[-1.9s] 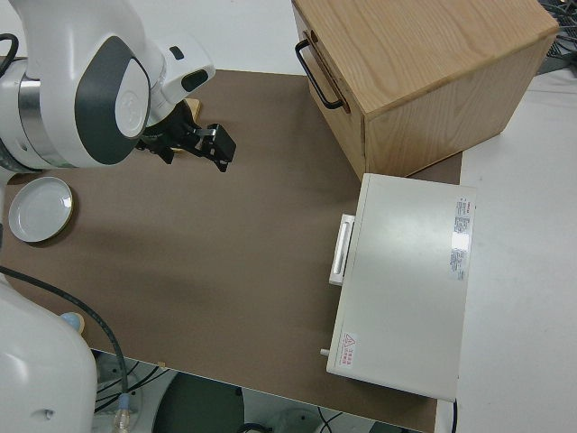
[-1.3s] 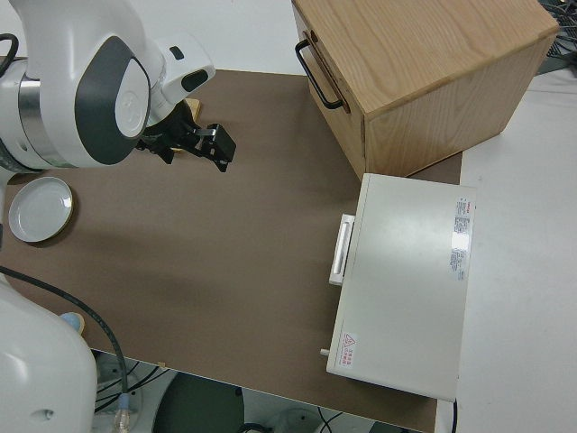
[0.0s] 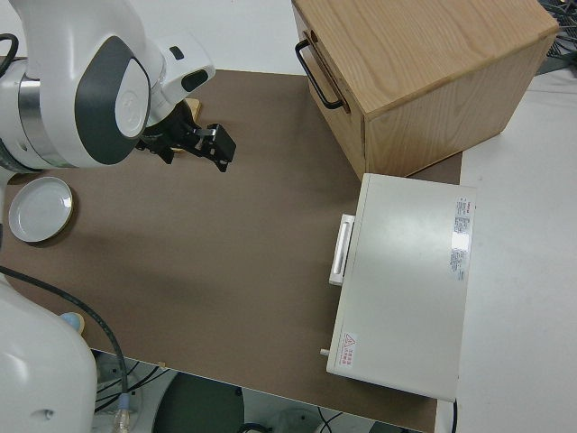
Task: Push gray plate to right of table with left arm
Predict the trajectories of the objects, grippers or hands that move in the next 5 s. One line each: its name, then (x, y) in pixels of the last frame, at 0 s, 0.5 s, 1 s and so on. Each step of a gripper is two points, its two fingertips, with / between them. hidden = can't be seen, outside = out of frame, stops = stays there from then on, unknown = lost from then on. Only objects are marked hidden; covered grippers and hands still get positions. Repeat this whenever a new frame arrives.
gray plate: (41, 209) (41, 209) (41, 209) (41, 209) (41, 209) (41, 209) (41, 209) (40, 210) (43, 211) (53, 216) (64, 221)
left gripper: outside outside outside outside (10, 215)/(0, 226) (14, 216)/(2, 225) (20, 217)/(5, 224) (22, 217)/(9, 222) (21, 218)/(17, 220) (31, 221)/(27, 223) (40, 225)/(36, 227)

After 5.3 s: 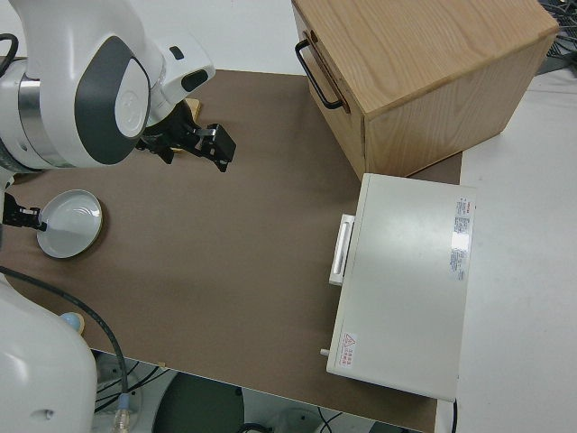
gray plate: (69, 224) (89, 236) (109, 248) (125, 255) (143, 256) (158, 254) (166, 253) stops
left gripper: (45, 226)/(41, 228) (64, 241)/(60, 243) (82, 256)/(79, 257) (98, 263)/(94, 264) (115, 265)/(111, 266) (130, 264)/(126, 266) (140, 263)/(134, 266) (146, 260)/(137, 265) (148, 254)/(127, 264) (149, 248)/(118, 263) (109, 220)/(77, 234)

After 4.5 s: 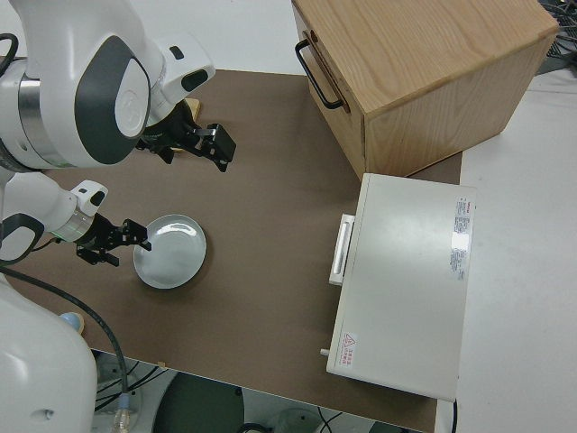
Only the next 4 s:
left gripper: (149, 248)/(117, 263) (106, 218)/(74, 232) (64, 189)/(31, 201) outside outside outside outside outside outside

